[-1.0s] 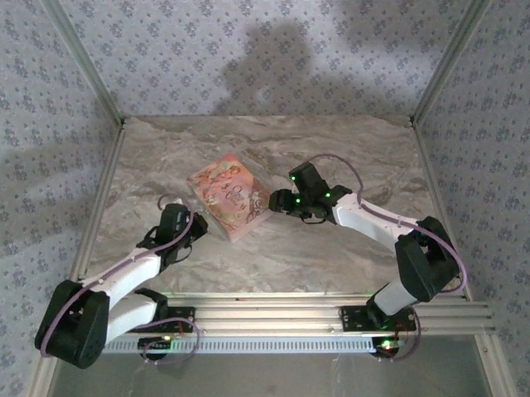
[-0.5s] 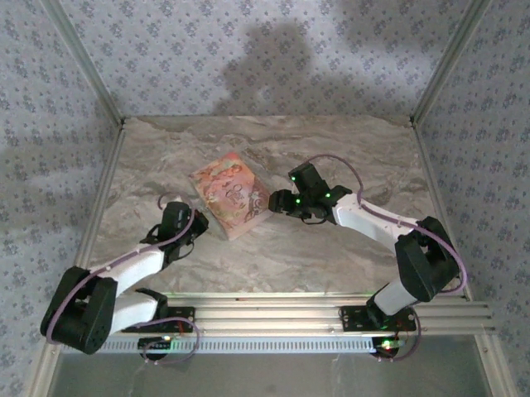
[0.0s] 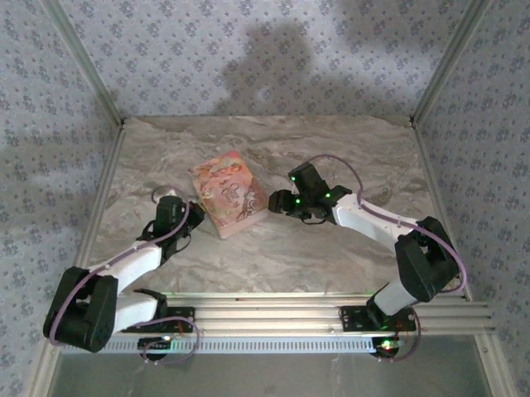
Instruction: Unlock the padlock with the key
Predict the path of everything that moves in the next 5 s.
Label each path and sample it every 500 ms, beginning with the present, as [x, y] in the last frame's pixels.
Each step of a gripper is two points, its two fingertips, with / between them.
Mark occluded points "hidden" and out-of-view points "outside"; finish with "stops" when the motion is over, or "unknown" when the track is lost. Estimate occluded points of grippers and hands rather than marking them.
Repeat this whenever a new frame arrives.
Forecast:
robot's left gripper: [200, 209]/[200, 208] [196, 205]/[197, 205] [190, 203]/[191, 203] [218, 169]/[219, 169] [304, 188]/[304, 188] [305, 190]/[315, 192] [267, 144]/[295, 155] [164, 170]/[193, 170] [146, 196]/[174, 192] [150, 194]/[177, 191] [150, 194]/[177, 191]
robot's right gripper: [271, 205]/[286, 209] [271, 207]/[286, 211] [272, 207]/[286, 211] [297, 195]/[312, 199] [330, 209]/[345, 215] [334, 211]/[351, 217] [353, 192]/[384, 202] [359, 194]/[391, 198] [361, 195]/[391, 199] [359, 185]/[388, 188] [359, 185]/[387, 189]

